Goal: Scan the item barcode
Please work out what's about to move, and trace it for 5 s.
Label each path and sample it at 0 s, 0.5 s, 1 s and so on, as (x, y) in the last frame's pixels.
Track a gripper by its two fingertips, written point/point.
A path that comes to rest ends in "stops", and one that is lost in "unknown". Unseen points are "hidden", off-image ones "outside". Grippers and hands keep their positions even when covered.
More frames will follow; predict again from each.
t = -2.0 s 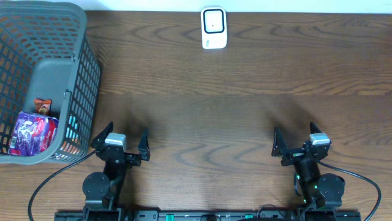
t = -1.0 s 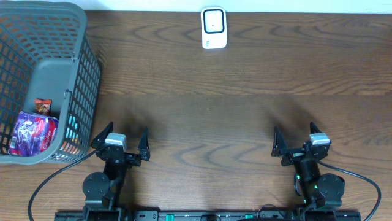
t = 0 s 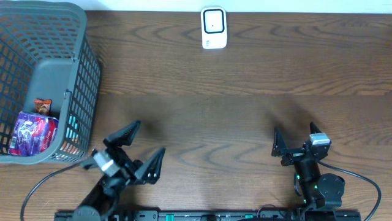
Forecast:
purple packet: (34, 134) (34, 134) (34, 134) (34, 134) (34, 134) (34, 134) (33, 120) (28, 51) (81, 56) (154, 87) (184, 99)
robot's left gripper: (138, 121)/(161, 145) (70, 87)/(109, 90) outside/(41, 35) outside/(27, 71) (11, 132)/(39, 109) (33, 130)/(54, 113) (45, 126)/(47, 125) outside (153, 38)/(155, 37) (189, 77)/(191, 77) (172, 79)/(194, 81)

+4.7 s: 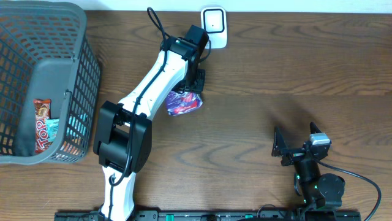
teal packet: (64, 128) (64, 128) (64, 128) (64, 127) (65, 124) (65, 121) (82, 102) (124, 59) (194, 75) (212, 88) (217, 92)
robot's left gripper: (184, 87)/(195, 89) (146, 42)/(174, 41) (2, 81)/(31, 52) (34, 114)/(53, 88) (56, 133)/(72, 110) (65, 125)/(66, 123) (34, 88)/(35, 86) (97, 44)/(99, 43) (202, 64)/(204, 64) (210, 77)/(213, 78) (207, 78)/(220, 80)

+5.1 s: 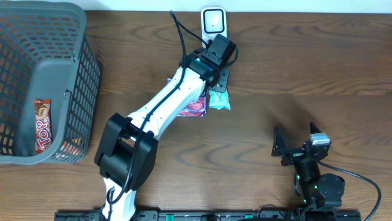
small orange packet: (70, 146) (70, 146) (70, 146) (70, 146) (70, 146) (70, 143) (68, 129) (68, 124) (68, 124) (68, 125) (61, 112)
robot's left gripper: (205, 77)/(219, 80) (57, 36)/(84, 25) (17, 109)/(41, 80) (51, 136)/(71, 113) (65, 146)/(77, 122) (71, 141)/(71, 140) (52, 113)/(53, 112) (20, 109)/(32, 81) (55, 130)/(68, 106) (67, 131)/(74, 119) (64, 119)/(65, 117)

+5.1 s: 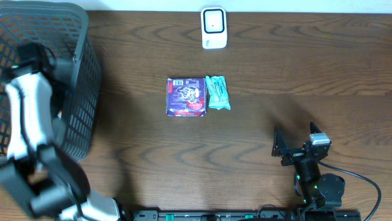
small orange packet: (59, 109) (141, 85) (219, 69) (234, 81) (249, 94) (255, 99) stops
red Top chocolate bar: hidden hidden (43, 125) (43, 125) (43, 125) (43, 125) (43, 125) (43, 125) (43, 125) (46, 109) (40, 73)
robot's left gripper: (52, 107)/(54, 105) (84, 38)/(86, 36) (214, 69)/(217, 70) (232, 84)/(241, 86) (217, 63)/(232, 65) (48, 39)/(73, 24) (15, 109)/(38, 91) (30, 125)/(51, 110) (39, 129)/(59, 115) (58, 123)/(59, 122) (34, 70)/(35, 69)

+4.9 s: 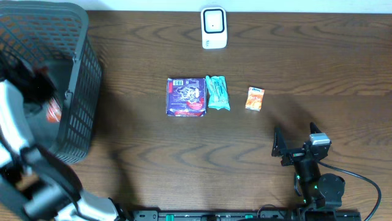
red Top chocolate bar: (48, 95) (79, 42) (194, 54) (220, 79) (227, 85) (234, 91) (237, 93) stops
robot's left gripper: (52, 95)/(53, 94) (95, 31)/(96, 30) (201, 54)/(202, 54) (224, 84)/(230, 81) (220, 81)/(234, 76) (138, 83)/(172, 78) (110, 110)/(145, 102) (109, 114)/(145, 105) stops
robot's right gripper: (276, 127)/(309, 123) (276, 127)/(309, 123) (276, 127)/(309, 123) (276, 127)/(309, 123) (276, 127)/(309, 123) (276, 127)/(309, 123) (276, 127)/(309, 123) (272, 138)/(285, 121) (278, 116)/(308, 118) (266, 88)/(290, 90) (255, 98)/(269, 97)

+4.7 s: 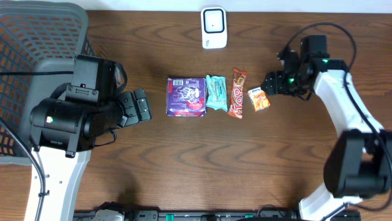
small orange packet: (258, 99) (258, 99) (265, 92) (257, 78) (242, 47) hidden hidden hidden hidden hidden hidden
robot's right gripper: (262, 88)/(280, 87) (256, 99)/(263, 98) (265, 88)/(265, 88) (258, 68)/(259, 68) (250, 57)/(251, 57) (227, 10)/(228, 10) (217, 16)/(218, 16) (213, 16)/(214, 15) (220, 15)/(221, 14) (227, 17)/(228, 17) (259, 16)/(260, 16)

